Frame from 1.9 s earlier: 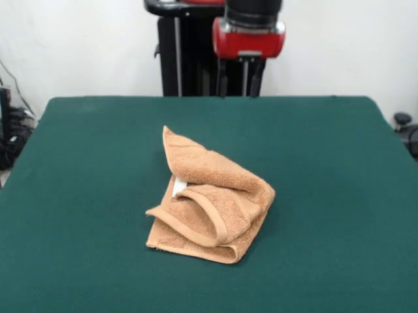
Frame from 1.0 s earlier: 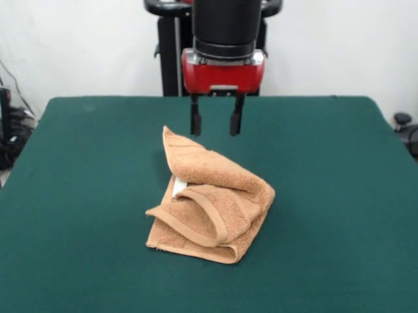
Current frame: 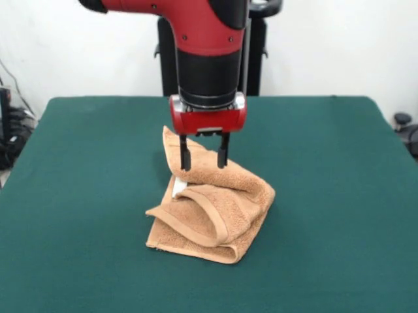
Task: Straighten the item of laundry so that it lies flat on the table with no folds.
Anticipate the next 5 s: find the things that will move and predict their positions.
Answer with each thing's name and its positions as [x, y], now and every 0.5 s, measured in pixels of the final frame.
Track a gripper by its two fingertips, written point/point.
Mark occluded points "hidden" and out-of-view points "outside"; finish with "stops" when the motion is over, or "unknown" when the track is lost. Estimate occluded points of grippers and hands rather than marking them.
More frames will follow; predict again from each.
orange towel: [208, 202] [208, 202] [208, 202] [208, 202] [208, 202] [208, 202] [209, 203] [211, 202] [222, 191] [234, 189] [236, 191]
gripper: [219, 167]/[192, 169] [224, 175]/[199, 178] [216, 179]/[192, 181] [219, 177]/[195, 180] [219, 178]/[195, 181] [221, 184]/[197, 187] [211, 189]/[211, 189] [215, 183]/[215, 183] [246, 158]/[246, 158] [287, 153]/[287, 153] [289, 169]/[289, 169]

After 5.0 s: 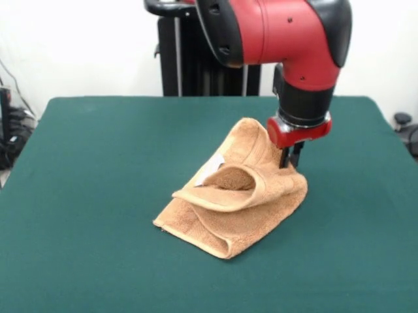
gripper: [289, 169]/[289, 169] [288, 169]/[288, 169] [292, 163]/[273, 167] [285, 140]/[265, 144] [302, 104]/[282, 107] [311, 104]/[291, 108] [282, 129]/[261, 133] [226, 142]/[201, 144] [184, 149]/[157, 150] [172, 173]/[144, 174] [178, 195]/[151, 197]

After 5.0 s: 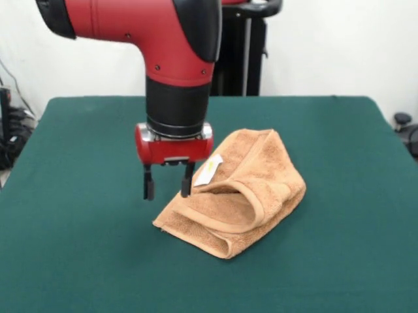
gripper: [180, 196]/[153, 197] [202, 200]/[176, 203] [227, 201]/[203, 205] [241, 210]/[217, 215] [248, 216]/[225, 221] [259, 205]/[235, 208] [270, 193]/[246, 195] [261, 189]/[236, 190] [259, 185]/[235, 186] [248, 183]/[225, 184] [238, 198]/[214, 198]

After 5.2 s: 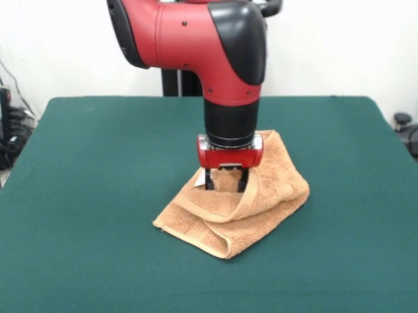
orange towel: [236, 194] [236, 194] [237, 193] [238, 192] [238, 192] [238, 192] [238, 192] [241, 191] [251, 186] [255, 186] [255, 187]
gripper: [238, 198]/[215, 198] [240, 196]/[217, 196] [256, 181]/[232, 181] [264, 171]/[241, 171] [264, 171]/[241, 172] [249, 173]/[249, 173] [250, 173]/[250, 173] [281, 173]/[281, 173] [350, 162]/[350, 162] [392, 147]/[392, 147] [353, 159]/[353, 159]

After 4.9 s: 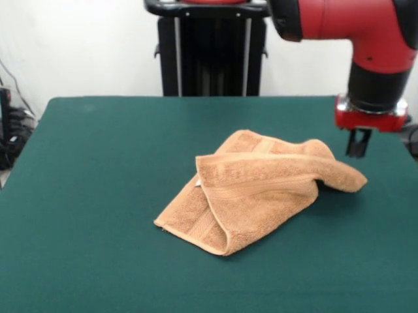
gripper: [358, 158]/[358, 158] [318, 172]/[318, 172] [296, 148]/[296, 148] [260, 132]/[260, 132] [236, 131]/[236, 131] [221, 133]/[221, 133] [218, 137]/[216, 137] [228, 144]/[201, 144] [231, 154]/[207, 157] [241, 154]/[221, 161] [247, 153]/[229, 160]

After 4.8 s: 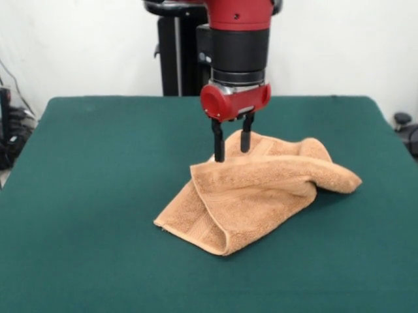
gripper: [244, 152]/[226, 159] [250, 156]/[232, 164] [253, 162]/[236, 170] [255, 166]/[238, 175] [237, 164]/[220, 174] [241, 166]/[224, 176] [242, 166]/[226, 176] [242, 166]/[225, 176] [238, 168]/[228, 175] [232, 172]/[232, 172] [233, 172]/[233, 172]

